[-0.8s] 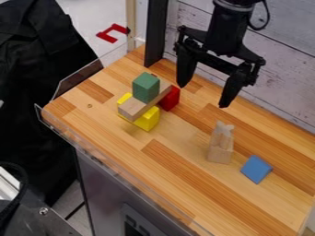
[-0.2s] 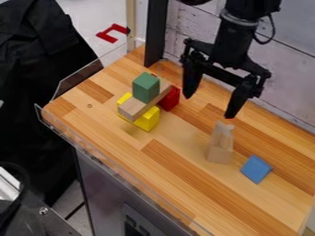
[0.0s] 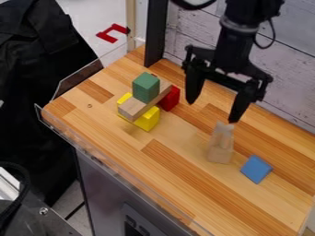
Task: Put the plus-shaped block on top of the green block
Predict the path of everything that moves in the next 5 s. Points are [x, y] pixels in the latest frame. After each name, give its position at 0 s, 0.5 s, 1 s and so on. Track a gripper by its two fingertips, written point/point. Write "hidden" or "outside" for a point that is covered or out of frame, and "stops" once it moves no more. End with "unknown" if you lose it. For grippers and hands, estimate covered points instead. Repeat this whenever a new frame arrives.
wooden plus-shaped block: [223, 135] [223, 135] [223, 135] [223, 135] [218, 128] [192, 93] [153, 76] [143, 74] [142, 75] stops
black robot gripper: [190, 103]/[232, 122] [195, 119]/[238, 135] [199, 126]/[241, 141] [205, 133]/[238, 144] [205, 128]/[230, 136] [179, 93]/[203, 100] [140, 75]/[160, 82] [129, 70]/[149, 79] [125, 65]/[151, 75] [120, 59]/[153, 72] [143, 60]/[179, 76]

